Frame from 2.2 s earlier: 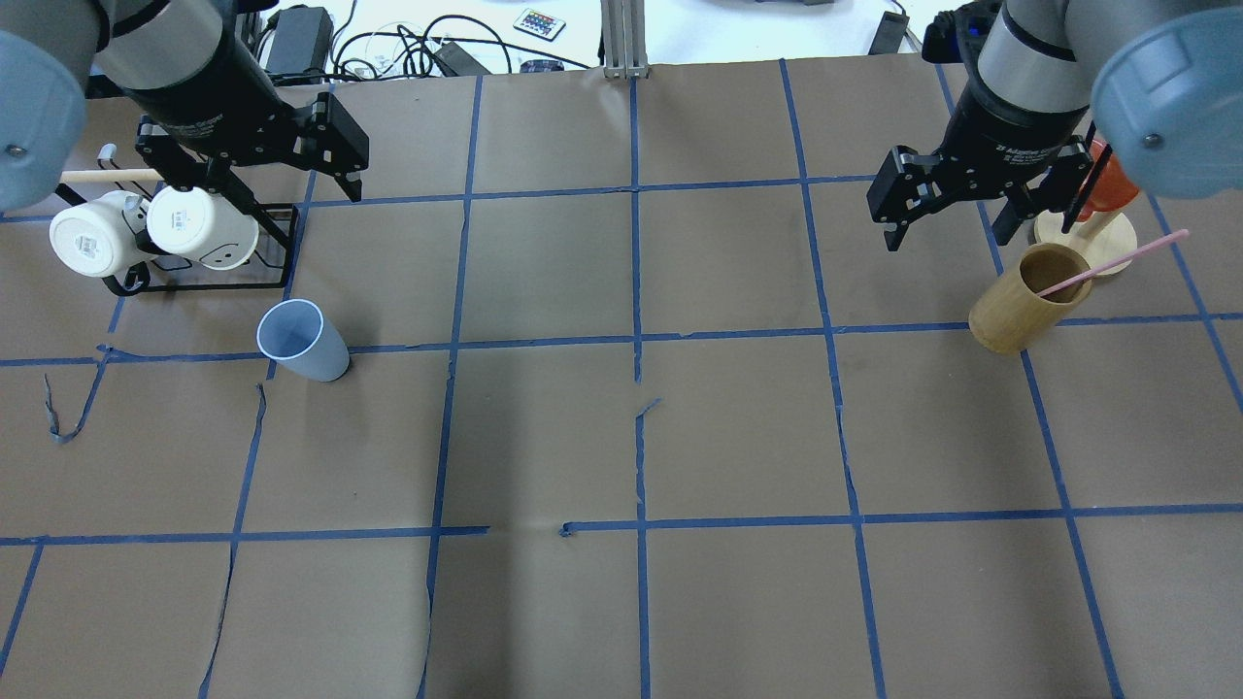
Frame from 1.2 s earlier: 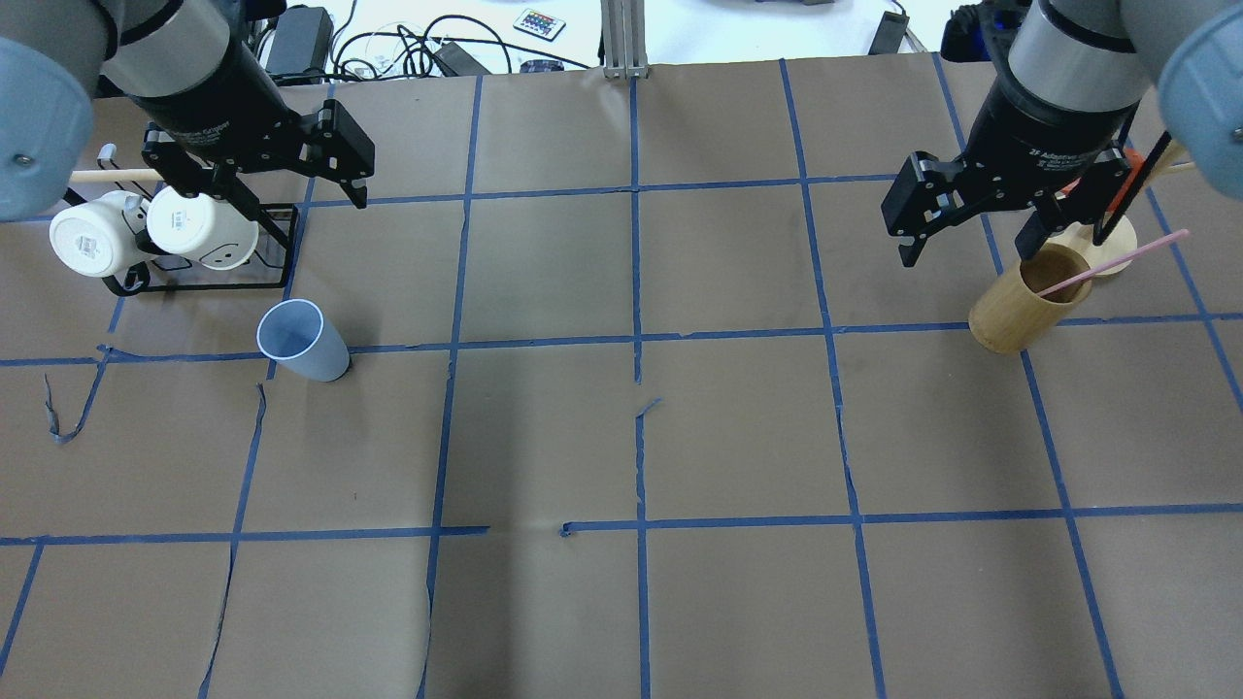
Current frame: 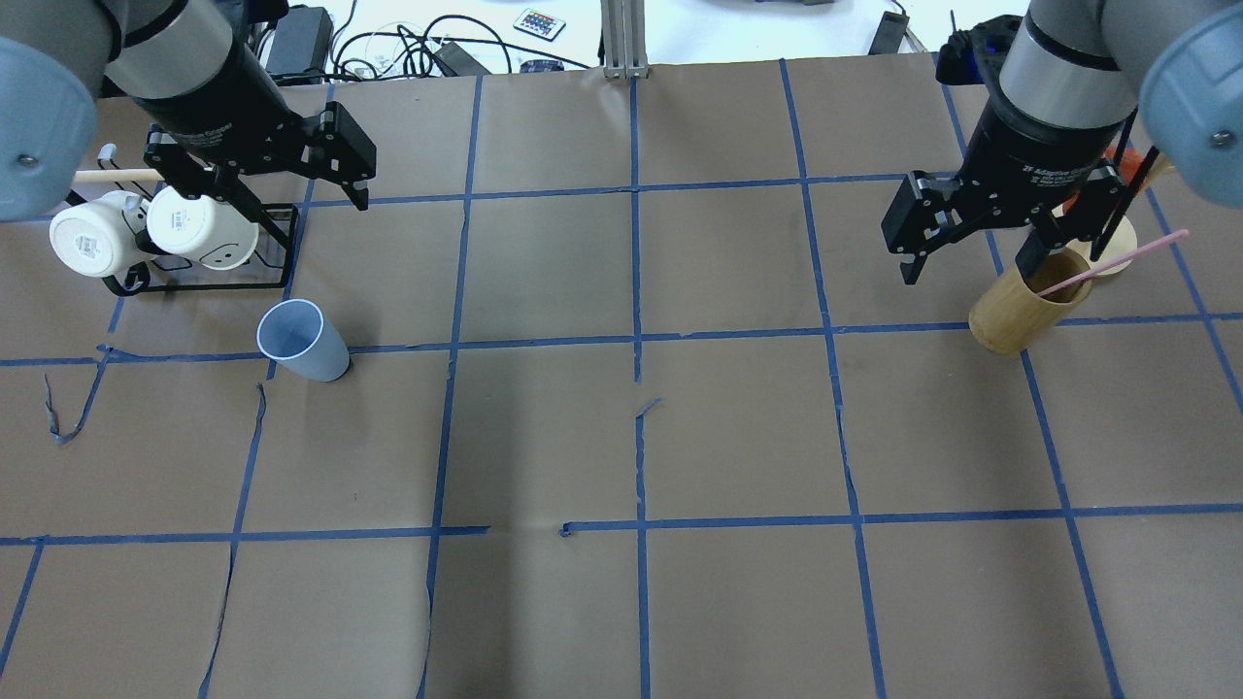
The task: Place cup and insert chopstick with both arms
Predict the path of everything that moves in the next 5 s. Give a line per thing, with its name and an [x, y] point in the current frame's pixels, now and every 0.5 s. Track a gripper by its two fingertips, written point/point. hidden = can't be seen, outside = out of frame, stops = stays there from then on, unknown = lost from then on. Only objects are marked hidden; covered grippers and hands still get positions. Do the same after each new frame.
light blue cup: [303, 340] [303, 340] [303, 340] [303, 340] [303, 340] [303, 340] [303, 340] [303, 340] [303, 340] [320, 333] [387, 309]
robot's left gripper: [263, 214]/[361, 202] [264, 215]/[362, 202] [264, 215]/[362, 202] [264, 215]/[362, 202] [223, 233]/[315, 226] [191, 269]/[269, 263] [208, 277]/[281, 274] [209, 294]/[280, 292] [226, 327]/[294, 328] [250, 339]/[295, 340] [286, 337]/[289, 337]
robot's right gripper: [910, 276]/[1016, 271] [911, 270]/[1017, 265] [910, 273]/[1016, 268] [908, 263]/[1014, 259] [918, 219]/[1022, 228] [1011, 213]/[1112, 238] [1092, 254]/[1181, 293] [1109, 252]/[1191, 286] [1130, 249]/[1194, 273] [1130, 236]/[1194, 260] [1137, 236]/[1183, 253]

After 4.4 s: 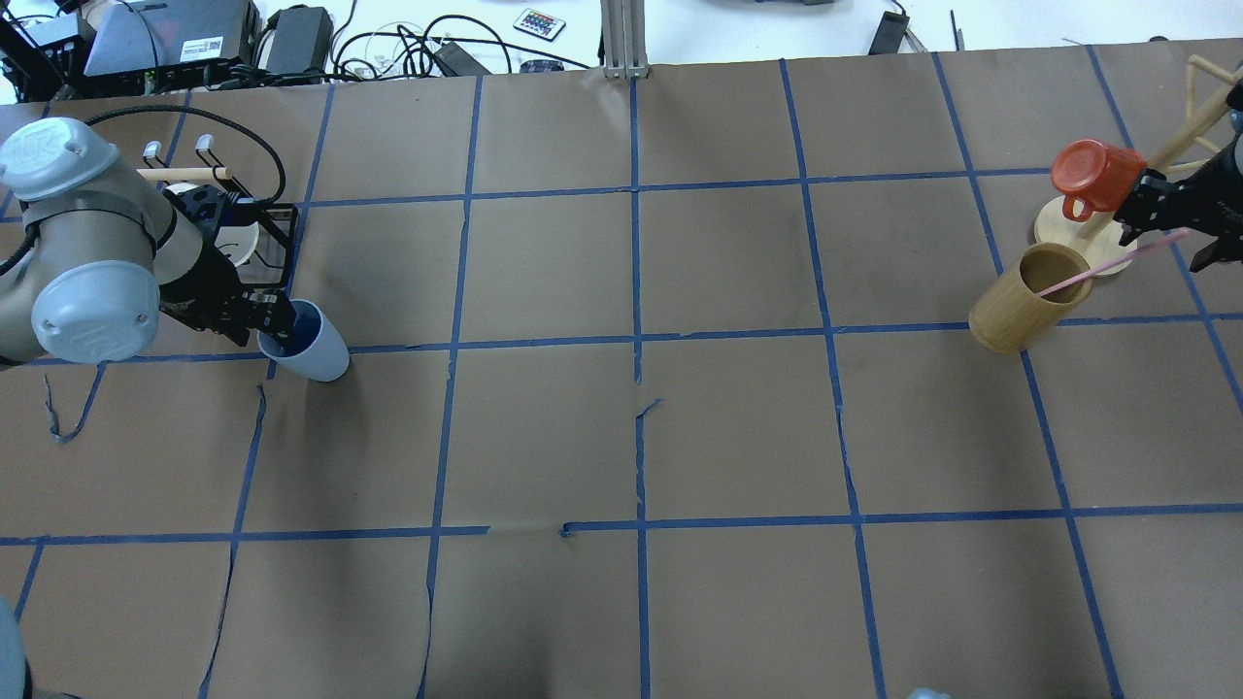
light blue cup: [303, 340] [370, 315] [436, 290] [502, 269] [558, 278] [613, 287] [627, 290] stops
pink chopstick: [1099, 270] [1103, 273] [1107, 275] [1110, 276] [1099, 255] [1088, 233] [1094, 195] [1073, 165] [973, 148] [827, 165] [723, 177]
bamboo holder cup: [1029, 297] [1035, 305] [1040, 313] [1045, 320] [1045, 320] [1044, 320] stops
robot's left gripper: [244, 338]/[293, 339] [282, 341]/[287, 341] [338, 303]/[342, 303] [476, 270]/[480, 270] [563, 280]/[566, 279] [582, 295]/[585, 294] [598, 295]/[601, 295] [597, 299]/[610, 296] [521, 234]/[584, 224] [332, 195]/[401, 196] [251, 186]/[328, 190]
robot's right gripper: [1130, 239]/[1194, 264] [1132, 235]/[1190, 257] [1144, 237]/[1168, 246] [1154, 224]/[1168, 230] [1152, 205]/[1163, 209] [1136, 169]/[1147, 172] [1150, 117]/[1162, 120] [1126, 82]/[1138, 85] [1020, 76]/[1032, 79] [848, 103]/[859, 107] [740, 117]/[750, 121]

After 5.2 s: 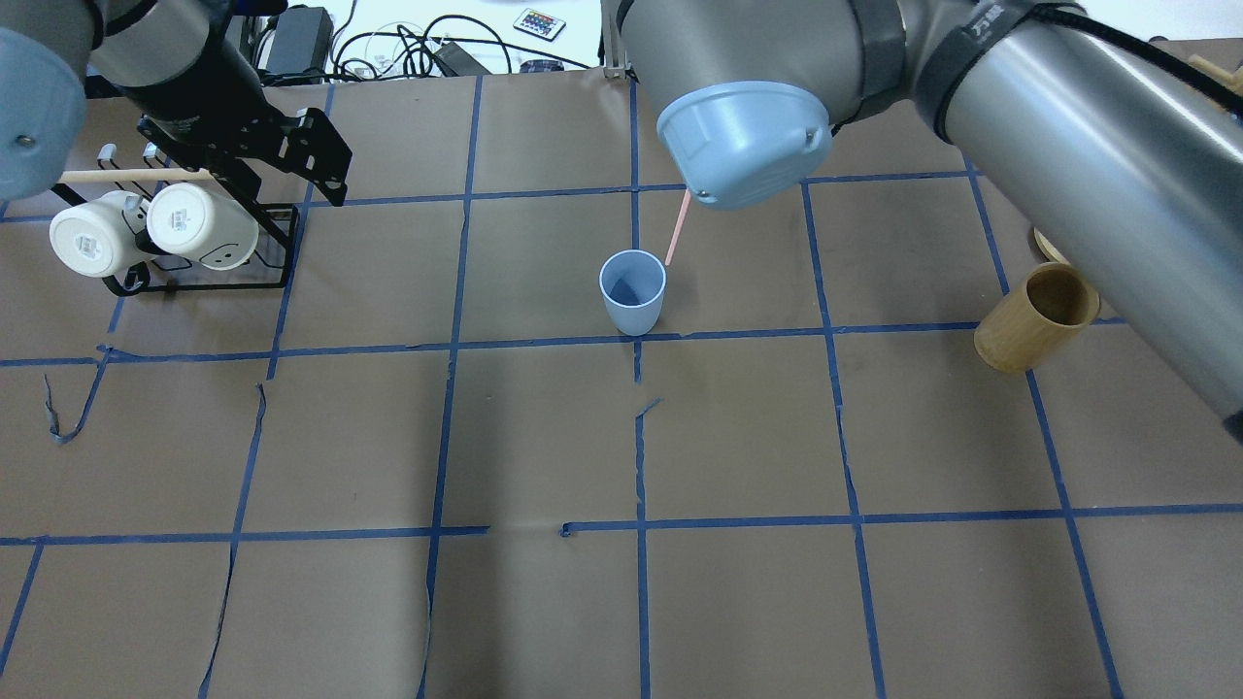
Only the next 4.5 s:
pink chopstick: [693, 177] [682, 213] [670, 250] [666, 262] stops
robot's left gripper: [260, 193]/[339, 198] [272, 209]/[362, 212] [272, 218]/[367, 219] stops
robot's right gripper: [713, 121]/[723, 125] [684, 134]/[693, 138] [663, 150]/[678, 157] [670, 121]/[747, 141] [811, 120]/[913, 121] [873, 175]/[974, 147] [926, 203]/[1027, 181] [918, 202]/[1023, 194] [897, 220]/[1001, 218] [881, 227]/[985, 223]

